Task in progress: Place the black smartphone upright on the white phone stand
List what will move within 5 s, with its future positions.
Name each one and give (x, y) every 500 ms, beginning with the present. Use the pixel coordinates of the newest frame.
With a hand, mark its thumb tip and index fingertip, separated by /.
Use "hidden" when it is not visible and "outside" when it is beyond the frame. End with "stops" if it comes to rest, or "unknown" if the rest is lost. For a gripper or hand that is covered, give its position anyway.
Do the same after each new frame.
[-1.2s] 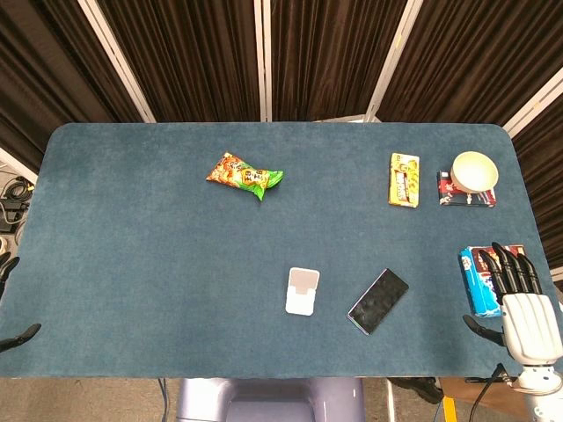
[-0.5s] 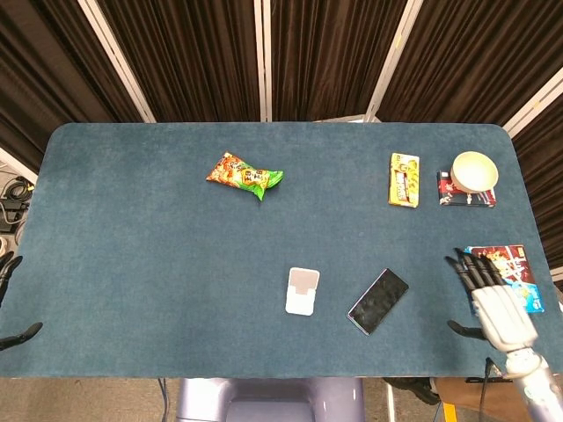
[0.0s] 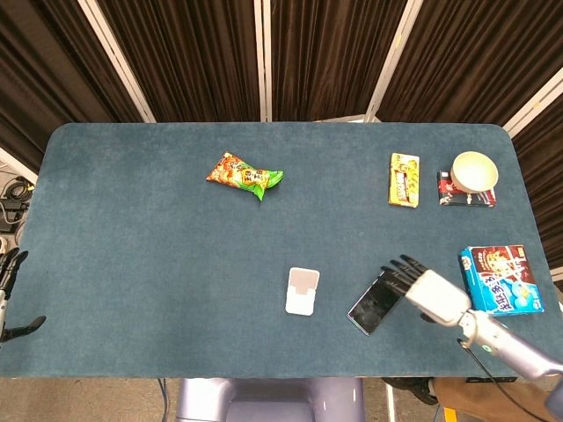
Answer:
black smartphone: (378, 302) (378, 302) (378, 302) (379, 300) (388, 280) (383, 261) (349, 261) (322, 266) (312, 268) (308, 273) (308, 276)
right robot hand: (421, 316)/(383, 280) (398, 315)/(351, 292) (391, 312)/(349, 294) (391, 308)/(358, 292) (399, 290)/(369, 276) (398, 267)/(365, 254) (369, 260)/(332, 249) (341, 262)/(302, 256) (332, 265)/(293, 258) (329, 270)/(289, 263) (329, 273)/(289, 266)

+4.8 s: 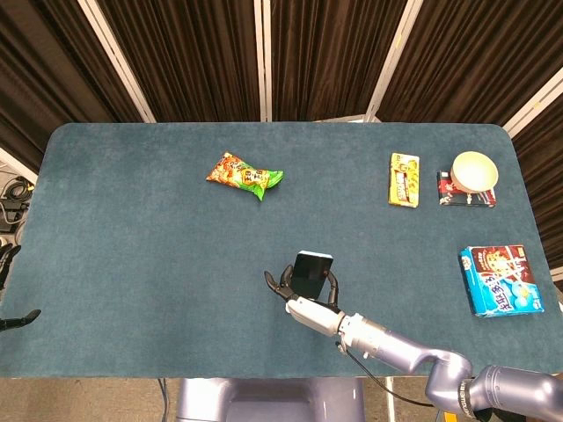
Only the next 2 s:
right robot hand: (329, 273)/(289, 266) (328, 273)/(287, 269) (332, 272)/(287, 272) (357, 269)/(310, 251) (411, 264)/(383, 221)

